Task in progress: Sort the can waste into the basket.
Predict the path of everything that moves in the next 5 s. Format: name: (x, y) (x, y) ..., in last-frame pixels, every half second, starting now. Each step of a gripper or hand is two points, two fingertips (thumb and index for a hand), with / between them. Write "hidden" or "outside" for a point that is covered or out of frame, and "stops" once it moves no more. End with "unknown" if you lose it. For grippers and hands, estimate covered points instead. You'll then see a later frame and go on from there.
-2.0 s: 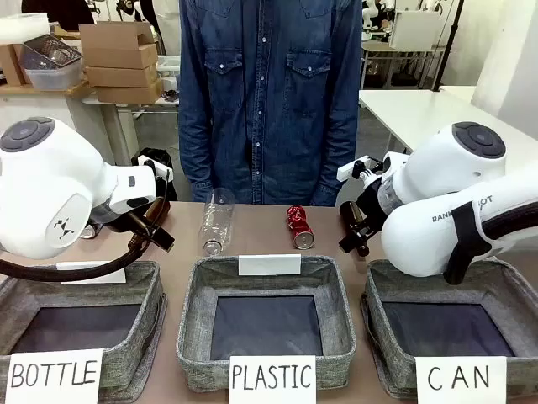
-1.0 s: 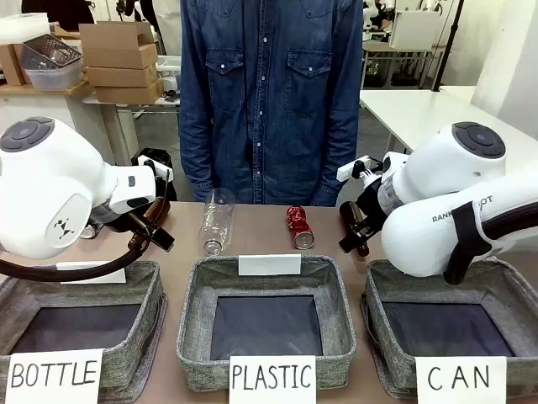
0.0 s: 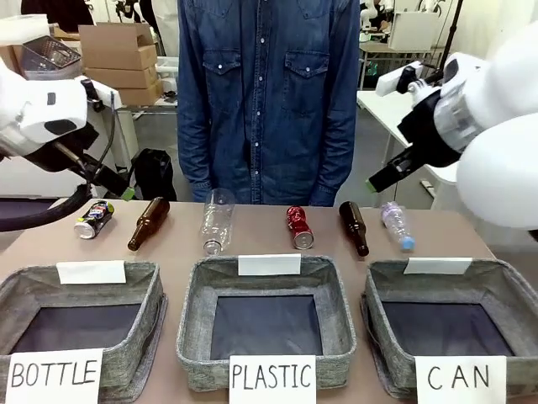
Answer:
large clear plastic bottle: (217, 221) (217, 221) (217, 221) (217, 221) (217, 221) (217, 221) (234, 182) (262, 86) (266, 73) (267, 184) (268, 294)
hand on the left: outside outside outside outside outside (238, 213)/(220, 221) (244, 166)/(234, 191) (250, 71)/(272, 110) (252, 72)/(288, 94) (280, 177)/(296, 195) (308, 283)/(305, 296)
robot's left gripper: (129, 196)/(99, 177) (83, 193)/(88, 191) (31, 148)/(56, 183) (41, 154)/(60, 188) (67, 168)/(71, 192) (109, 176)/(85, 172) (108, 177)/(81, 171) (106, 188)/(79, 181) (96, 196)/(69, 191) (93, 214)/(66, 208) (117, 218)/(93, 212)
robot's right gripper: (404, 164)/(370, 185) (425, 194)/(399, 187) (463, 209)/(452, 165) (463, 214)/(450, 170) (468, 215)/(455, 171) stops

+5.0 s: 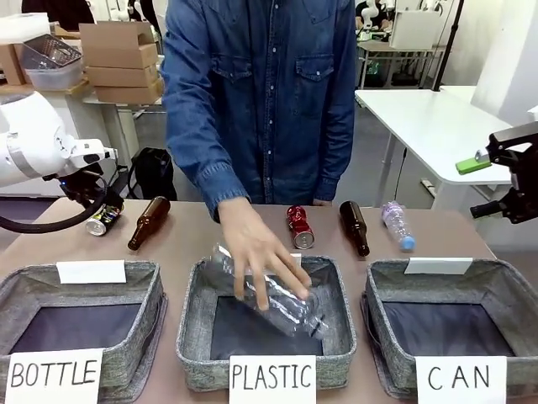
black soda can: (104, 217) (103, 220) (101, 220) (98, 218) (63, 191) (20, 165) (25, 177) (52, 157) (228, 137) (447, 229) (485, 300)
large clear plastic bottle: (268, 294) (274, 321) (274, 330) (273, 335) stops
small plastic bottle with blue cap: (398, 226) (398, 226) (398, 226) (398, 226) (398, 226) (398, 226) (398, 226) (398, 226) (397, 219) (374, 173) (288, 81)
hand on the left: (308, 283)/(305, 296) (288, 283)/(272, 295) (234, 203)/(230, 213) (218, 201)/(211, 207) (214, 203)/(208, 210) outside outside outside outside outside outside
hand on the right: (314, 205)/(321, 210) (315, 205)/(322, 211) outside outside (309, 205)/(316, 210) (307, 205)/(315, 211) (326, 196)/(328, 201) (364, 183)/(364, 190) (379, 212)/(408, 216) (362, 169)/(380, 170) (296, 78)/(274, 100)
robot's left gripper: (117, 218)/(93, 212) (120, 221)/(97, 216) (115, 221)/(108, 220) (116, 220)/(104, 217) (87, 191)/(75, 188) (42, 169)/(46, 157) (40, 180)/(48, 166) (54, 163)/(61, 149) (271, 128)/(272, 109) (509, 256)/(501, 221) (527, 328)/(524, 297)
robot's right gripper: (469, 215)/(456, 172) (470, 215)/(456, 172) (470, 216)/(456, 172) (470, 216)/(456, 172) (470, 215)/(456, 172) (470, 215)/(456, 172) (470, 216)/(456, 172) (470, 216)/(456, 172) (499, 204)/(486, 158) outside outside

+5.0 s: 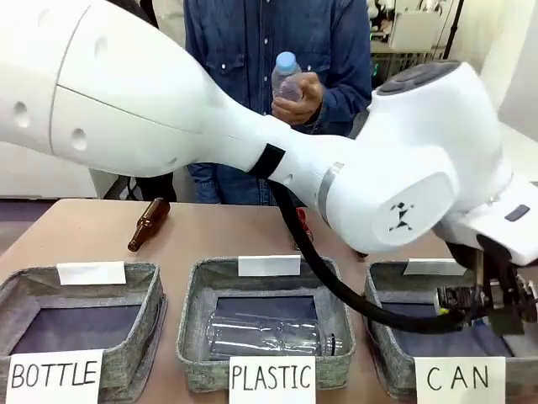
black soda can: (485, 300) (471, 299) (459, 329) (473, 324) (478, 322) stops
small plastic bottle with blue cap: (288, 81) (282, 82) (283, 82) (283, 85) (279, 107) (273, 141) (267, 238) (269, 273) (274, 288) (278, 304) (278, 304)
hand on the right: (296, 78)/(274, 100) (293, 85)/(269, 103) (296, 85)/(271, 103) (297, 87)/(272, 106) (289, 102)/(275, 125) (277, 127)/(279, 154) (264, 228)/(280, 249) (272, 235)/(287, 250) (285, 212)/(297, 224) (298, 190)/(306, 197) (298, 195)/(306, 201)
robot's left gripper: (527, 328)/(524, 297) (510, 324)/(509, 294) (504, 322)/(502, 283) (499, 311)/(495, 259) (435, 266)/(431, 212) (166, 198)/(163, 174) (75, 195)/(65, 207) (59, 202)/(51, 226) (64, 197)/(55, 219) stops
robot's right gripper: outside outside outside outside outside (504, 196)/(497, 143) (480, 181)/(484, 122) (476, 181)/(479, 122) (476, 181)/(479, 122) (476, 181)/(479, 122) (411, 199)/(386, 162)

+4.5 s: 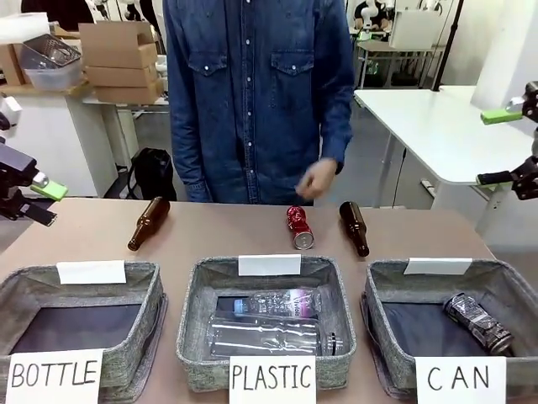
brown glass bottle: (354, 226) (354, 226) (354, 226) (354, 227) (356, 228) (346, 205) (320, 146) (284, 66) (274, 50) (270, 49) (218, 68)
hand on the left: outside outside outside outside outside outside outside outside (243, 69)/(247, 89) (251, 54)/(263, 73) (230, 71)/(212, 75)
hand on the right: (298, 190)/(306, 197) (298, 195)/(306, 201) (297, 199)/(306, 205) (302, 205)/(313, 211) (326, 217)/(350, 228) (332, 198)/(353, 214) (311, 132)/(308, 153) (295, 67)/(265, 72) (289, 55)/(254, 57) (291, 64)/(257, 82) (311, 169)/(308, 181)
robot's right gripper: (476, 181)/(479, 122) (411, 199)/(386, 162) (362, 207)/(327, 192) (357, 213)/(321, 203) (329, 218)/(296, 215) (359, 213)/(327, 200) (486, 257)/(445, 235) (492, 250)/(452, 225) (392, 208)/(359, 193) (509, 240)/(475, 215) (460, 212)/(427, 190)

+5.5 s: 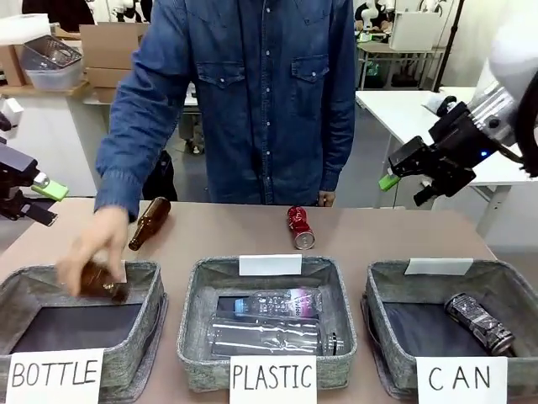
crushed red can: (300, 227) (300, 227) (300, 227) (300, 227) (300, 228) (304, 224) (308, 220) (396, 222) (467, 226) (463, 236) (450, 253)
brown glass bottle: (99, 281) (82, 318) (79, 324) (77, 324) stops
brown glass bottle: (150, 222) (150, 222) (150, 222) (150, 222) (150, 222) (150, 222) (150, 222) (154, 223) (174, 212) (238, 144) (263, 84)
hand on the left: (117, 277)/(74, 293) (128, 273)/(85, 293) (208, 204)/(198, 213) (213, 198)/(207, 205) outside outside (215, 201)/(208, 205) (192, 213)/(173, 217) (189, 207)/(168, 215) (238, 132)/(253, 147) (246, 84)/(286, 81)
robot's right gripper: (411, 204)/(379, 188) (347, 208)/(314, 200) (313, 230)/(282, 227) (302, 233)/(287, 232) (297, 235)/(294, 235) (298, 237)/(296, 237) (301, 233)/(301, 233) (373, 223)/(373, 223) (450, 261)/(450, 261) (447, 259)/(437, 255) (448, 258)/(432, 251)

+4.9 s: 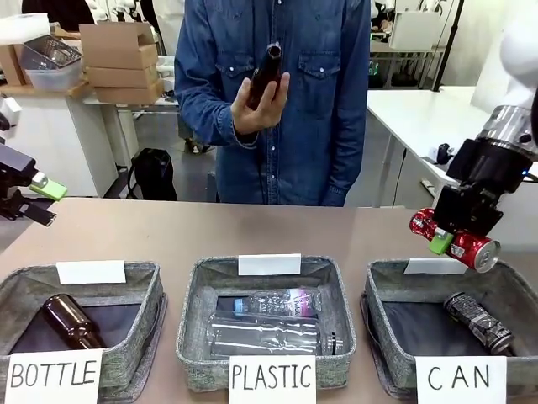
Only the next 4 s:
crushed red can: (455, 240) (433, 305) (424, 332) stops
brown glass bottle: (74, 325) (74, 325) (74, 325) (72, 325) (66, 329) (61, 332) stops
brown glass bottle: (265, 79) (258, 104) (159, 212) (115, 294) (103, 318) (97, 317) stops
hand on the left: (247, 81)/(287, 75) (243, 95)/(282, 107) (170, 193)/(154, 221) (130, 264)/(118, 296) (144, 240)/(132, 260) (182, 199)/(166, 204) (204, 201)/(197, 207) stops
robot's left gripper: (63, 198)/(54, 220) (63, 198)/(54, 220) (63, 198)/(54, 220) (63, 198)/(54, 220) (63, 198)/(54, 220) (16, 138)/(10, 168) (38, 156)/(31, 185) (65, 189)/(57, 215) (59, 180)/(51, 207)
robot's right gripper: (454, 257)/(431, 248) (457, 254)/(430, 242) (462, 254)/(431, 240) (431, 199)/(423, 158) (427, 191)/(425, 145) stops

